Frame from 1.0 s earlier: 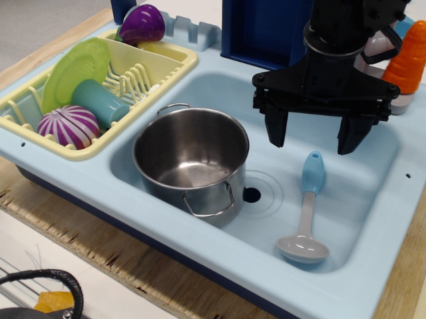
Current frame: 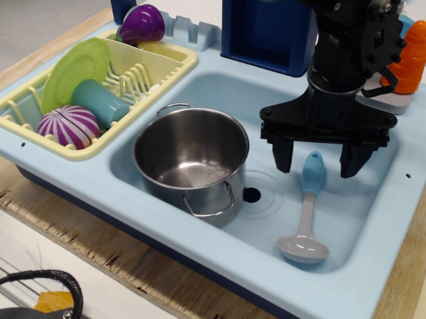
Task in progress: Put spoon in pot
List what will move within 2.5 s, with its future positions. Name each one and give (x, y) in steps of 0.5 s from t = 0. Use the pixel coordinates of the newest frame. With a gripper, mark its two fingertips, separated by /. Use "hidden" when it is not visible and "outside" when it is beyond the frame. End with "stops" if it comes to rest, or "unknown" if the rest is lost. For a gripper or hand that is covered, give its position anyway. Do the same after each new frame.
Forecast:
gray spoon with blue handle: (308, 214) (308, 214) (311, 215) (313, 189) (296, 149) (281, 99)
black robot gripper: (284, 172)/(346, 177) (288, 185)/(344, 190) (298, 187)/(326, 189) (297, 161)/(325, 164) (281, 119)/(309, 122) (265, 70)/(295, 72)

